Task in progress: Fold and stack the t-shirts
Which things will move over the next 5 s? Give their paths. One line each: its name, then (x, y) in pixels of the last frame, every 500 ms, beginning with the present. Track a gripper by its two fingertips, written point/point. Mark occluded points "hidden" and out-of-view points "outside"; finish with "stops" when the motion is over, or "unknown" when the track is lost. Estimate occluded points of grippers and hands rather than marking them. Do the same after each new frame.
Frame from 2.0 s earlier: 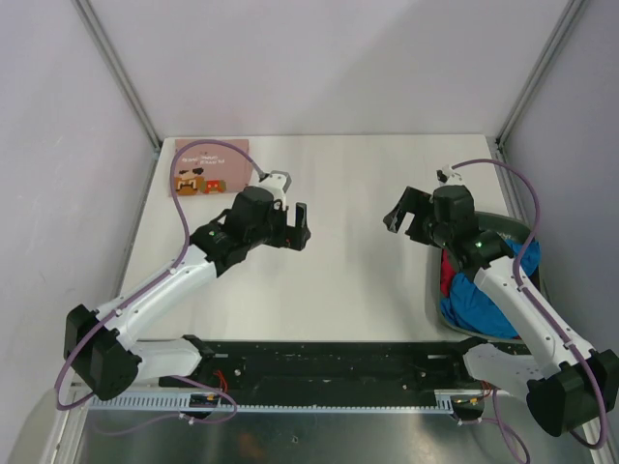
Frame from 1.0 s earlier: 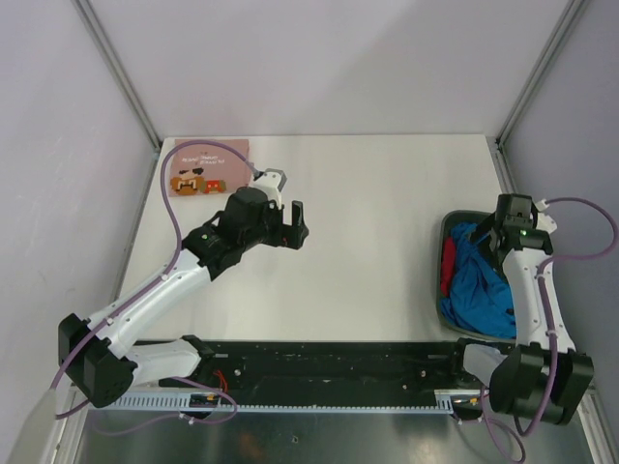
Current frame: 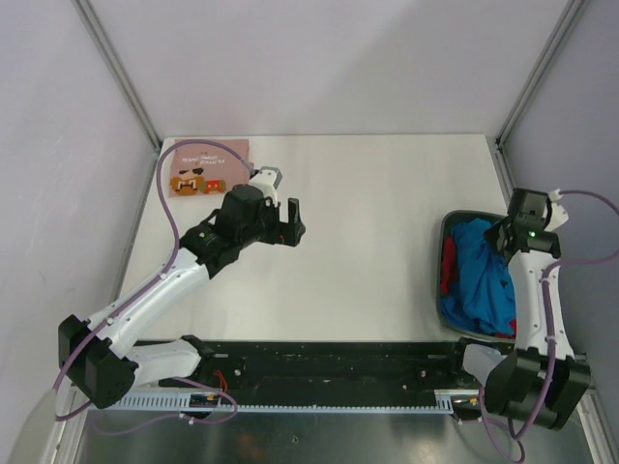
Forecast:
blue t-shirt: (481, 278) (480, 221) (367, 163) (341, 200) (326, 224) (326, 224) (330, 224) (344, 224) (364, 222) stops
robot's left gripper: (271, 221)/(303, 227) (270, 221)/(301, 226) (267, 220)/(299, 225) (269, 222)/(300, 227) (266, 222)/(297, 225) (267, 222)/(298, 226) (267, 225)/(298, 228) (271, 231)/(301, 234) (292, 251)/(308, 249) (305, 236)/(317, 234) (308, 236)/(318, 234)
robot's right gripper: (493, 241)/(493, 241) (501, 162)/(501, 162) (390, 104)/(390, 104) (346, 184)/(371, 192) (339, 250)/(356, 253) (335, 260)/(350, 263) (348, 263)/(348, 263) (410, 224)/(410, 224) (430, 222)/(430, 222) stops

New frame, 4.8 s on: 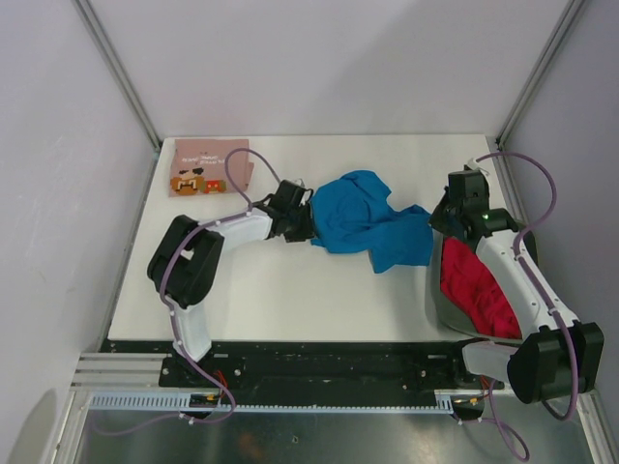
blue t-shirt: (368, 221) (369, 221) (347, 203) (264, 219) (231, 239) (229, 244) (228, 244) (228, 244) (231, 239) (257, 225) (308, 237)
robot's left gripper: (306, 238)/(317, 236) (316, 235)/(316, 235) (275, 187)/(275, 187) (220, 153)/(220, 153) (220, 187)/(220, 187) (197, 191)/(197, 191) (189, 183)/(189, 183) (188, 183)/(188, 183) (188, 183)/(188, 183) (220, 191)/(220, 191) (257, 272)/(271, 266)
robot's right gripper: (434, 222)/(434, 222) (435, 221)/(435, 221) (444, 196)/(444, 196) (472, 151)/(472, 151) (389, 195)/(389, 195) (295, 260)/(303, 261) (253, 270)/(264, 270) (239, 274)/(257, 269) (229, 267)/(236, 265) (320, 193)/(320, 193) (379, 262)/(379, 262)

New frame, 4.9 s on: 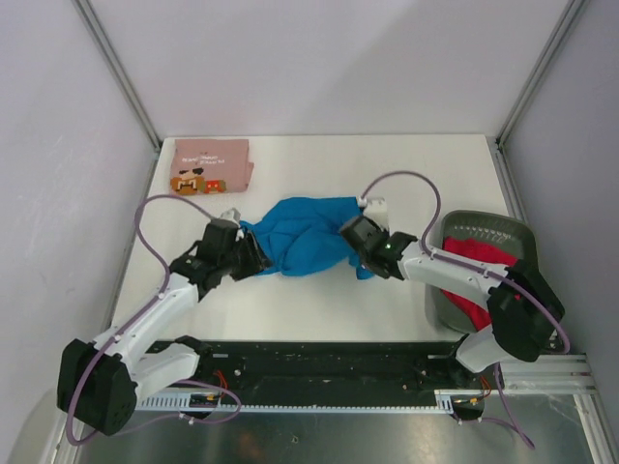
blue t-shirt: (308, 237) (311, 242) (311, 242) (311, 242) (311, 242) (310, 245) stops
robot's left gripper: (258, 267)/(271, 262) (263, 246)/(272, 241) (289, 230)/(297, 229) (287, 237)/(295, 237) (290, 238)/(290, 238) (252, 262)/(252, 262) (245, 293)/(246, 292) (239, 286)/(247, 281) (249, 278)/(261, 276) (244, 283)/(258, 281) (235, 286)/(242, 283)
robot's right gripper: (374, 252)/(374, 252) (379, 266)/(379, 266) (381, 268)/(381, 268) (382, 271)/(382, 271) (382, 271)/(382, 271) (381, 272)/(381, 272) (384, 269)/(390, 270) (388, 275)/(395, 276) stops

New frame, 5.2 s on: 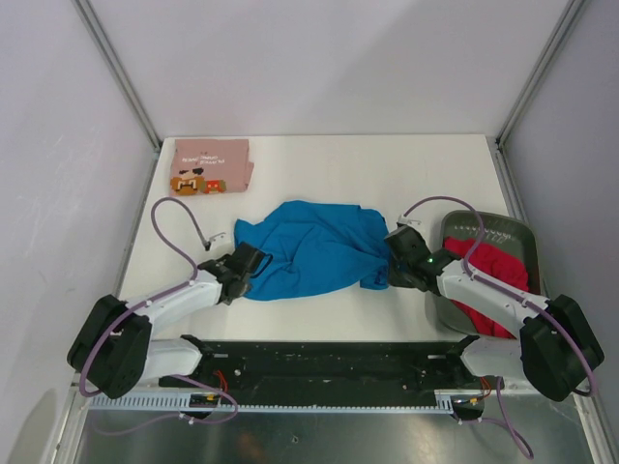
blue t-shirt: (310, 249) (311, 249) (311, 250) (309, 246) (309, 239) (306, 247) (305, 250) (305, 250) (305, 250) (306, 248) (315, 229)
robot's left gripper: (229, 289)/(237, 286) (233, 289)/(233, 289) (215, 276)/(215, 276) (199, 259)/(199, 259) (184, 237)/(184, 237) (177, 235)/(177, 235) (183, 234)/(183, 234) (185, 234)/(185, 234) (185, 234)/(185, 234) (186, 233)/(186, 233) (172, 204)/(172, 204)
robot's right gripper: (390, 279)/(397, 279) (394, 278)/(403, 279) (401, 271)/(414, 276) (384, 263)/(393, 267) (402, 230)/(402, 230) (398, 242)/(402, 242) (399, 252)/(407, 255) (385, 287)/(395, 290) (377, 287)/(389, 289) (388, 288)/(388, 288) (423, 213)/(423, 213)

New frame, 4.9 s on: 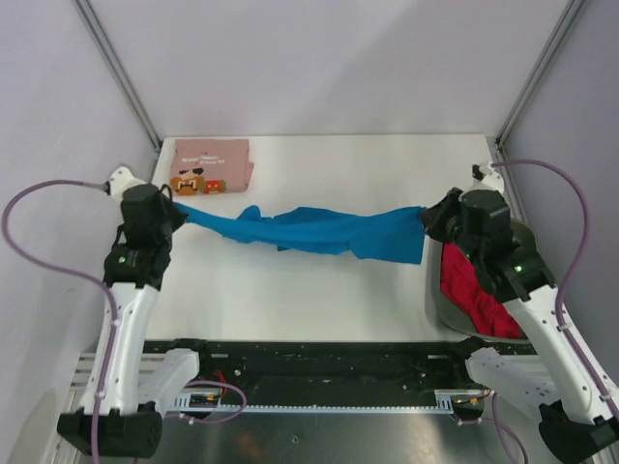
blue t-shirt: (317, 231) (317, 217) (320, 205) (321, 139) (317, 147) (317, 205) (317, 207) (317, 207) (317, 207) (317, 207) (317, 214)
robot's left gripper: (172, 205)/(172, 205) (145, 159)/(145, 159) (173, 117)/(173, 117) (182, 31)/(182, 31) (181, 146)/(181, 146) (202, 236)/(202, 236) (204, 240)/(204, 240) (206, 241)/(206, 241) (206, 241)/(206, 241) (206, 243)/(206, 243) (205, 254)/(205, 254)
robot's right gripper: (423, 214)/(423, 214) (454, 166)/(454, 166) (449, 113)/(449, 113) (459, 43)/(459, 43) (424, 160)/(424, 160) (405, 246)/(407, 247) (406, 258)/(417, 262) (375, 291)/(387, 292) (356, 289)/(371, 286) (359, 286)/(361, 286) (355, 304)/(355, 304)

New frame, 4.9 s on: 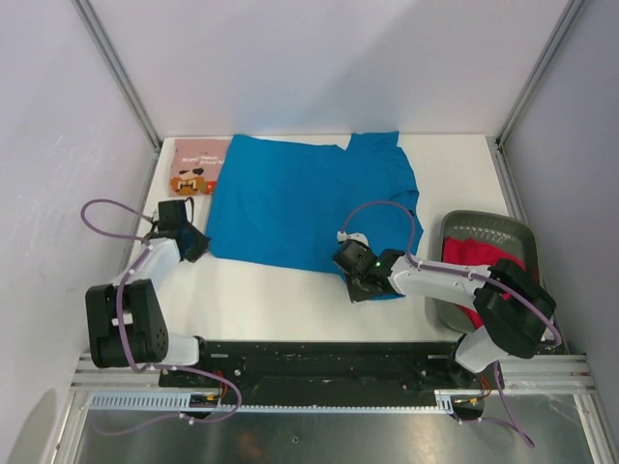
blue t-shirt: (317, 210) (315, 224) (315, 226) (315, 226) (315, 226) (315, 226) (315, 232) (316, 245) (316, 241) (316, 236) (316, 232)
robot's left gripper: (206, 249)/(206, 249) (195, 257)/(195, 257) (194, 263)/(194, 263) (194, 263)/(194, 263) (195, 264)/(195, 264) (195, 265)/(195, 265) (194, 267)/(194, 267) (185, 278)/(185, 278) (195, 268)/(195, 268) (208, 243)/(208, 243) (209, 228)/(209, 228)
robot's right gripper: (356, 296)/(356, 296) (349, 315)/(349, 315) (326, 295)/(326, 295) (340, 300)/(355, 299) (362, 315)/(375, 313) (362, 322)/(370, 321) (377, 324)/(377, 324) (393, 341)/(393, 341) (407, 305)/(407, 305) (404, 271)/(404, 271) (405, 255)/(405, 255)

